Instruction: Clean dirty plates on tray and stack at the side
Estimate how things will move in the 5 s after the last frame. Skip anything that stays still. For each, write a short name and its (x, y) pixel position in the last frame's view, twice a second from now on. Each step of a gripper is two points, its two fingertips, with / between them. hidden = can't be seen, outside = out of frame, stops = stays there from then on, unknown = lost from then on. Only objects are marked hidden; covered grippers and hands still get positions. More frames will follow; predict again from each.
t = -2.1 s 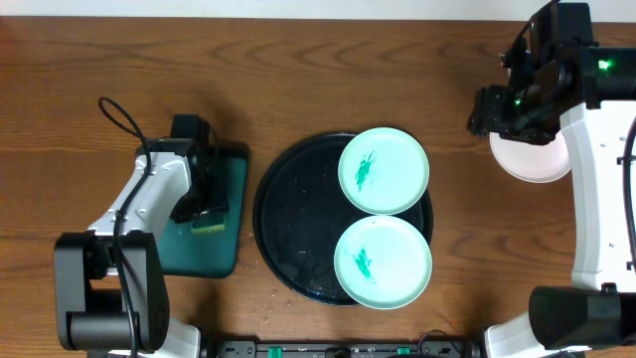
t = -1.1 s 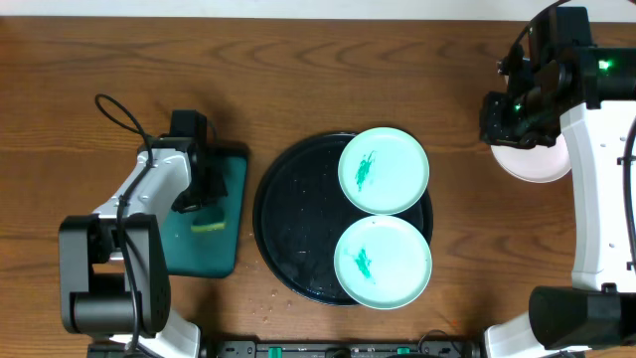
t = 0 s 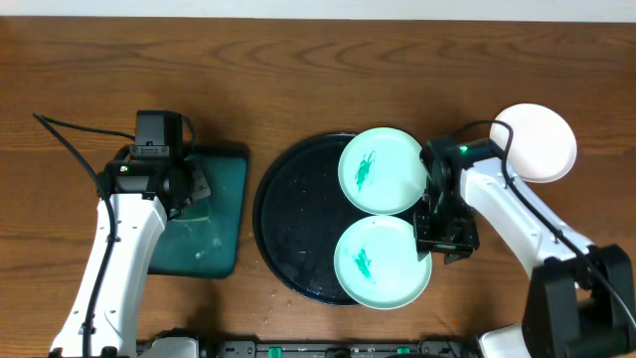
mint green plate: (383, 262) (363, 254) (343, 246) (329, 241) (326, 239) stops
green and yellow sponge: (194, 200) (197, 200) (201, 200) (228, 207) (279, 220) (285, 220) (290, 221) (296, 226) (315, 236) (329, 233) (306, 225)
robot's left gripper: (183, 189)/(186, 188) (184, 189)/(187, 188) (185, 189)/(187, 188) (220, 189)/(222, 189) (287, 217)/(289, 218) (322, 232)/(325, 232) (309, 218)/(311, 218) (279, 222)/(282, 222) (317, 243)/(319, 243) (334, 227)/(336, 227) (289, 219)/(292, 219)
robot's right gripper: (420, 259)/(443, 261) (424, 266)/(424, 266) (388, 252)/(388, 252) (369, 237)/(369, 237) (366, 236)/(366, 236) (367, 236)/(367, 236) (366, 239)/(366, 239) stops

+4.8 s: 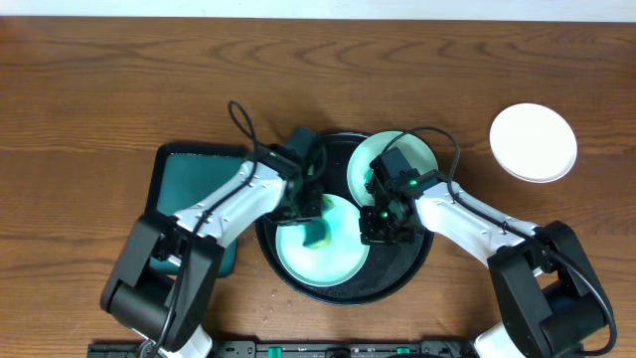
mint green plate: (322, 240) (321, 240) (322, 241) (318, 221) (341, 196) (407, 160) (379, 166) (350, 173) (318, 176) (272, 167) (227, 159)
green and yellow sponge: (317, 223) (289, 229) (228, 210) (213, 210) (203, 210) stops
robot's left gripper: (304, 219)/(306, 218) (276, 226)/(279, 225) (221, 199)/(224, 199) (189, 200)/(191, 199) (183, 213)/(216, 199) (183, 215)/(217, 201) (183, 215)/(217, 201) (181, 196)/(215, 180) (119, 200)/(149, 171) (103, 219)/(127, 184) (104, 219)/(128, 184)
robot's right gripper: (366, 241)/(366, 241) (365, 241)/(365, 241) (364, 242)/(364, 242) (365, 218)/(365, 218) (359, 180)/(359, 180) (451, 200)/(451, 200) (438, 249)/(438, 249) (421, 191)/(421, 191) (362, 173)/(362, 173) (292, 126)/(292, 126) (264, 127)/(264, 127)

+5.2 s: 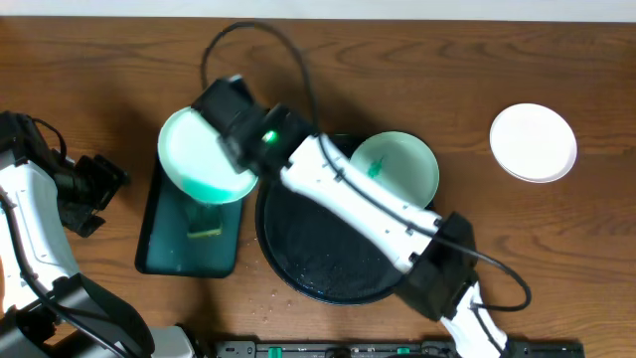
mint green plate: (209, 155) (201, 146) (200, 127) (204, 123) (210, 128) (269, 126) (421, 86) (550, 131) (540, 137) (534, 141) (534, 141)
robot's left gripper: (104, 219)/(128, 184) (105, 219)/(128, 184) (104, 219)/(128, 184) (104, 219)/(128, 184) (105, 219)/(128, 184) (105, 219)/(128, 184) (135, 196)/(164, 167) (149, 190)/(181, 165) stops
robot's right gripper: (252, 133)/(252, 133) (213, 121)/(213, 121) (222, 107)/(222, 107) (225, 105)/(225, 105) (232, 113)/(232, 113) (300, 101)/(300, 101) (496, 92)/(496, 92) (593, 159)/(593, 159) (581, 187)/(581, 187) (550, 155)/(562, 171) (443, 126)/(462, 132)

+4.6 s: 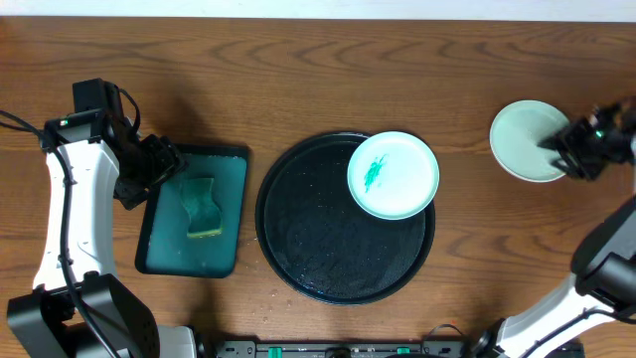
mint green plate: (393, 175) (393, 175) (393, 175) (383, 173) (365, 183) (348, 201) (349, 204) stops
green and yellow sponge: (203, 207) (203, 207) (203, 207) (203, 207) (203, 207) (203, 207) (203, 207) (203, 207) (203, 207) (214, 204) (225, 201)
robot's left gripper: (150, 194)/(182, 168) (150, 194)/(182, 168) (150, 194)/(182, 168) (150, 193)/(182, 168) (151, 196)/(182, 173) (185, 209)/(207, 197) (198, 215)/(216, 206) (193, 215)/(219, 201) (193, 203)/(214, 192) (200, 208)/(204, 206) (210, 202)/(212, 201)
robot's right gripper: (537, 142)/(550, 158) (435, 130)/(454, 135) (431, 160)/(450, 166) (424, 170)/(424, 170) (396, 196)/(396, 196) (391, 199)/(391, 199) (391, 211)/(391, 211) stops

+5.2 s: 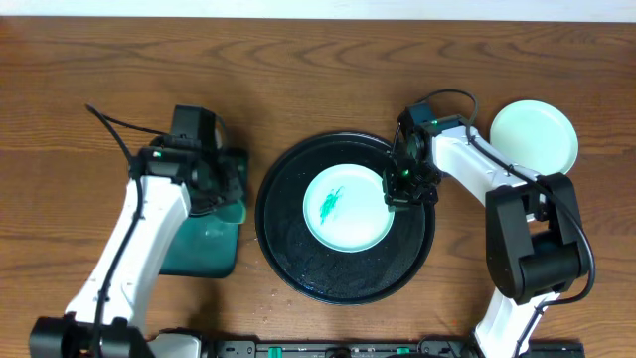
mint green plate: (349, 208) (348, 207) (344, 209) (343, 209) (334, 209) (328, 211) (324, 213) (326, 214) (335, 213) (333, 214) (330, 217)
green and yellow sponge: (230, 200) (296, 196) (320, 207) (355, 204) (330, 198) (319, 202) (315, 207) (324, 210) (355, 207) (351, 224) (315, 220)
robot's left gripper: (227, 193)/(230, 192) (297, 191)/(300, 191) (325, 207)/(327, 206) (369, 206)/(371, 205) (325, 200)/(327, 198) (280, 213)/(282, 212) (281, 210)/(284, 210) (328, 210)/(330, 210) (367, 203)/(369, 203) (356, 235)/(359, 234) (314, 225)/(316, 225)
robot's right gripper: (391, 208)/(391, 208) (389, 207)/(389, 207) (384, 207)/(384, 207) (383, 208)/(383, 208) (374, 212)/(374, 212) (363, 213)/(363, 213) (359, 215)/(359, 215) (370, 216)/(370, 216) stops

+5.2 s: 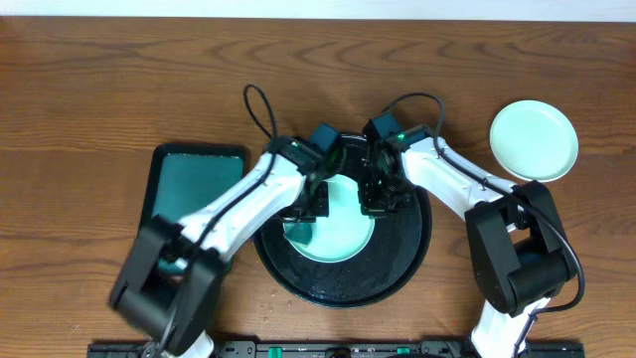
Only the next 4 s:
mint green plate: (329, 218) (324, 219) (324, 219) (319, 210) (313, 200) (355, 184) (400, 213) (356, 195) (312, 177)
green and yellow sponge: (301, 219) (231, 204) (186, 200) (191, 205) stops
robot's left gripper: (300, 216)/(302, 216) (221, 195)/(224, 194) (178, 197)/(181, 196) (167, 201)/(196, 186) (174, 194)/(214, 178) (185, 188)/(224, 170) (186, 187)/(225, 170) (184, 179)/(224, 162) (124, 201)/(158, 172)
robot's right gripper: (370, 215)/(370, 215) (366, 216)/(366, 216) (365, 216)/(365, 216) (357, 215)/(357, 215) (357, 200)/(357, 200) (401, 201)/(401, 201) (448, 218)/(448, 218) (402, 168)/(402, 168) (354, 173)/(354, 173)

